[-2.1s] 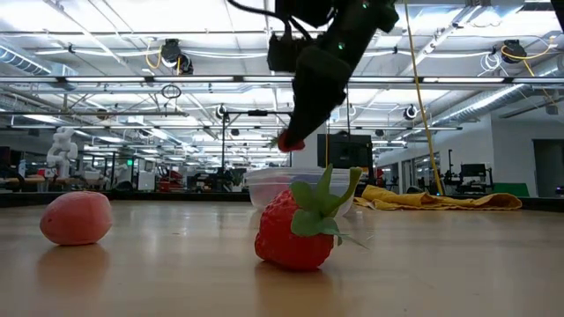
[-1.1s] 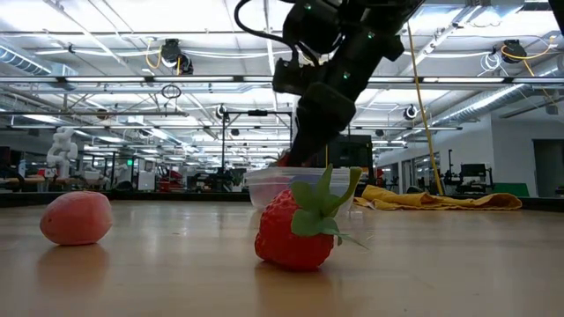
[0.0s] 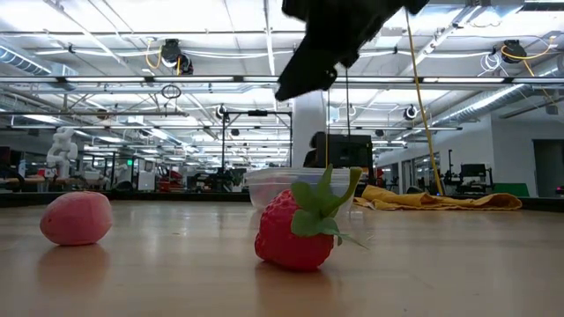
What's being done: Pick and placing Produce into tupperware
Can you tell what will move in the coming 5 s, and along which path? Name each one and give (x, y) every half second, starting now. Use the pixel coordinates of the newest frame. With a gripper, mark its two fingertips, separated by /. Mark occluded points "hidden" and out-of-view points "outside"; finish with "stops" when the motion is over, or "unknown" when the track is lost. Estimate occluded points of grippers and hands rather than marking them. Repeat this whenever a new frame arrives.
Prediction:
strawberry with green stem: (300, 225) (300, 225) (300, 225) (300, 225) (300, 225) (300, 225) (300, 225) (299, 225) (298, 225) (277, 118) (283, 88)
robot's right gripper: (275, 86)/(277, 99) outside/(287, 21) (316, 123)/(289, 141) (357, 114)/(294, 134) (342, 147)/(269, 160) (312, 173)/(247, 187) (290, 202)/(220, 218) (274, 204)/(225, 217) (262, 207)/(229, 214) (252, 115)/(236, 124) (270, 90)/(269, 92)

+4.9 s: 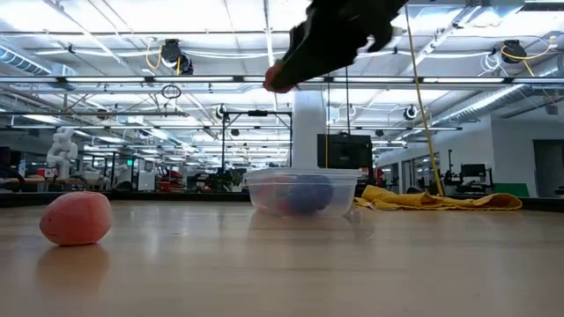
strawberry with green stem: (280, 77) (294, 129) (295, 133) (294, 143) (293, 152) (292, 169) (292, 185) stops
robot's right gripper: (267, 76)/(264, 79) (284, 133)/(285, 135) (286, 137)/(286, 139) (285, 152)/(287, 152) (285, 159)/(286, 159) (284, 158)/(285, 158) (279, 145)/(279, 144) (238, 39)/(236, 67) (161, 55)/(165, 87) (109, 120)/(122, 135) (99, 107)/(112, 129)

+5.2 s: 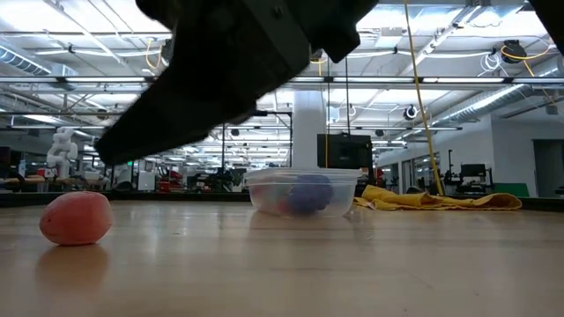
pink oval potato: (77, 218) (77, 218) (77, 218) (76, 218) (75, 216) (118, 187) (191, 139) (258, 111) (292, 153) (291, 161) (292, 162)
robot's right gripper: (92, 115)/(107, 136) (74, 165)/(92, 174) (70, 206)/(88, 206) (57, 193)/(75, 194) (60, 193)/(73, 194) (68, 196)/(76, 192) (153, 165)/(153, 158) (265, 105)/(264, 102) (294, 158)/(292, 155) (292, 163)/(288, 159) (294, 164)/(290, 159)

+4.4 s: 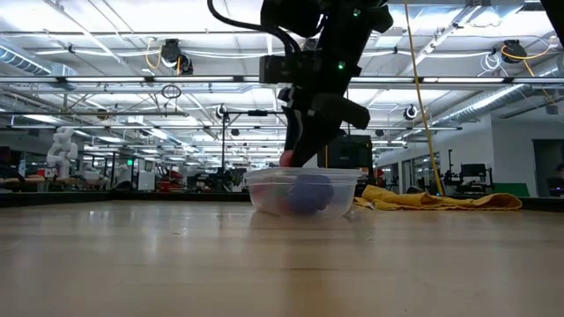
pink oval potato: (291, 160) (291, 162) (292, 163) (293, 172) (297, 175) stops
robot's right gripper: (292, 163)/(288, 159) (292, 163)/(289, 159) (293, 163)/(289, 159) (293, 164)/(288, 158) (288, 88)/(285, 83) outside/(418, 25) outside outside outside outside outside

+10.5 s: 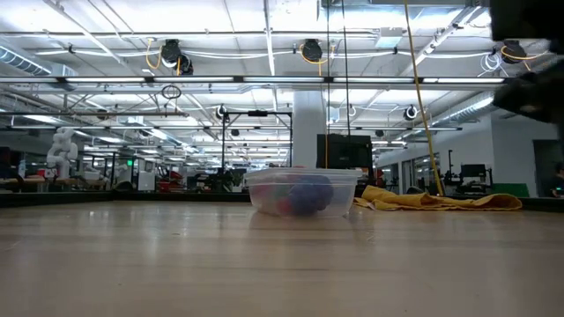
round red fruit: hidden hidden (312, 122) (323, 153) (326, 158) (326, 158) (327, 158) (328, 159) (338, 179) (341, 184) (341, 184)
robot's right gripper: outside (349, 75)/(345, 82) (306, 117)/(306, 123) (319, 155)/(319, 160) (320, 157)/(321, 161) (316, 154)/(317, 158) (318, 155)/(319, 159) (322, 158)/(322, 162) (322, 158)/(321, 162) (306, 112)/(305, 120) (355, 44)/(350, 59)

